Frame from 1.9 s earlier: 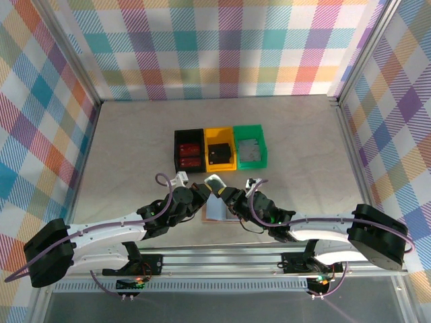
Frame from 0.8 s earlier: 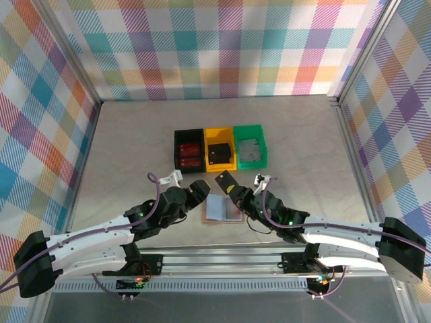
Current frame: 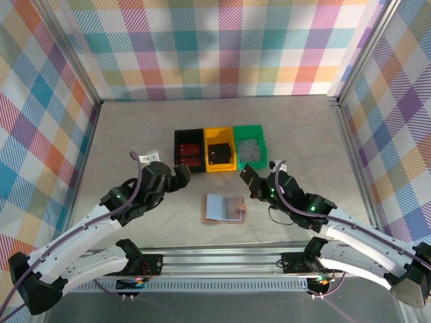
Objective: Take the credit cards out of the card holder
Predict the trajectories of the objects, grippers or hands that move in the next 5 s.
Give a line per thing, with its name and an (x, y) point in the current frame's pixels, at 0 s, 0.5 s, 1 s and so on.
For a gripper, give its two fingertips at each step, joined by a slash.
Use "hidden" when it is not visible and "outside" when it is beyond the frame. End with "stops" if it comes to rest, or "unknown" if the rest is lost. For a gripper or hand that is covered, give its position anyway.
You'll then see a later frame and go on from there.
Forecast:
black credit card: (251, 176) (251, 168) (235, 155) (222, 150) (219, 151) (219, 150) (218, 149) (218, 152) stops
robot's left gripper: (159, 176)/(183, 169) (142, 168)/(167, 160) (142, 171)/(168, 165) (143, 172)/(168, 167) (143, 172)/(168, 167) (144, 171)/(169, 166) stops
robot's right gripper: (252, 182)/(252, 182) (254, 173)/(254, 173) (242, 157)/(242, 157) (229, 151)/(229, 151) (226, 146)/(226, 146) (224, 145)/(224, 145) (222, 147)/(222, 147) (221, 151)/(221, 151) (220, 152)/(220, 152) stops

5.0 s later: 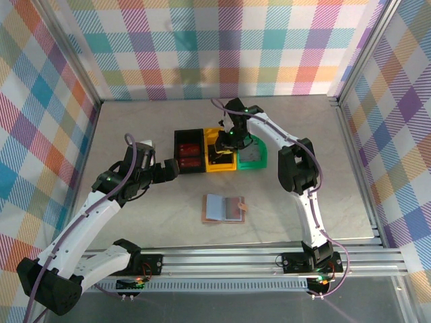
robot's left gripper: (147, 170)/(172, 166) (147, 170)/(172, 166) (147, 170)/(172, 165) (153, 172)/(177, 168) (171, 182)/(195, 179) (178, 200)/(203, 200) (183, 205)/(207, 205) (185, 210)/(209, 211) (185, 214)/(209, 216) stops
robot's right gripper: (218, 152)/(221, 153) (219, 152)/(223, 152) (220, 146)/(226, 146) (230, 175)/(236, 174) (230, 210)/(237, 209) (230, 208)/(237, 208) (234, 208)/(241, 208) (235, 208)/(243, 208) (236, 208)/(241, 208) stops

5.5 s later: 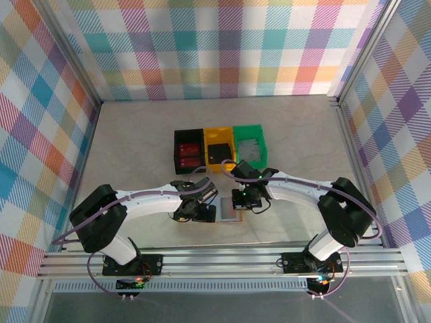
red credit card: (229, 208) (227, 207) (225, 207) (223, 206) (219, 206) (217, 207) stops
robot's left gripper: (185, 216)/(209, 218) (185, 216)/(209, 218) (185, 216)/(209, 218) (185, 216)/(209, 218) (182, 212)/(206, 214) (175, 210)/(200, 212) (171, 207)/(196, 209) (173, 210)/(198, 211) (178, 212)/(202, 213) (179, 214)/(203, 215) (179, 217)/(202, 217)
robot's right gripper: (236, 208)/(237, 208) (233, 205)/(234, 205) (229, 205)/(232, 205) (226, 204)/(229, 204) (219, 207)/(223, 206) (213, 208)/(218, 208) (210, 207)/(215, 207) (214, 201)/(220, 201) (219, 206)/(224, 206) stops

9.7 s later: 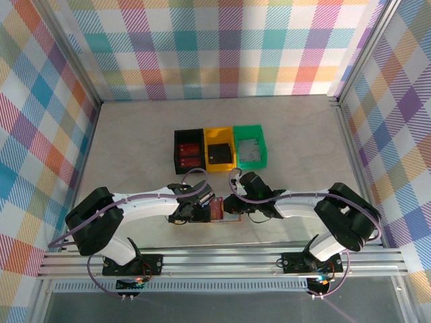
red credit card: (216, 209) (223, 207) (227, 206) (228, 206) (227, 208) (225, 212) (222, 218) (220, 222) stops
robot's left gripper: (180, 218)/(204, 218) (180, 218)/(204, 218) (182, 217)/(206, 217) (183, 215)/(207, 215) (191, 205)/(213, 205) (203, 205)/(221, 205) (208, 206)/(222, 206) (214, 206)/(222, 207) (217, 210)/(223, 210) stops
robot's right gripper: (223, 207)/(223, 207) (229, 204)/(229, 204) (233, 203)/(233, 203) (235, 202)/(235, 202) (235, 203)/(235, 203) (231, 208)/(231, 208) (228, 213)/(228, 213) stops

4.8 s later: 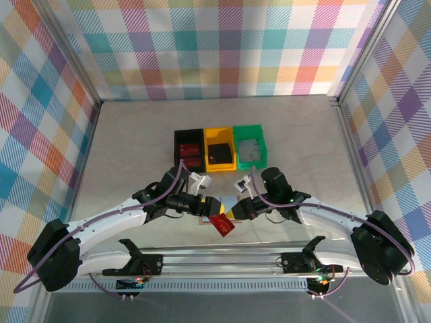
red credit card: (221, 224) (222, 225) (223, 225) (223, 225) (223, 224) (215, 213) (202, 194) (188, 170) (181, 145) (187, 143) (189, 145)
robot's left gripper: (215, 210)/(224, 210) (217, 214)/(223, 216) (214, 217)/(219, 218) (216, 220)/(219, 221) (218, 220)/(218, 220) (213, 213)/(213, 213) (200, 196)/(200, 196) (186, 166)/(186, 166) (180, 144)/(180, 144) (185, 141)/(186, 141) (187, 143)/(187, 143)
robot's right gripper: (227, 215)/(227, 215) (227, 215)/(227, 215) (227, 215)/(227, 215) (226, 215)/(226, 215) (226, 214)/(226, 214) (229, 208)/(229, 208) (239, 194)/(253, 190) (247, 189)/(264, 188) stops

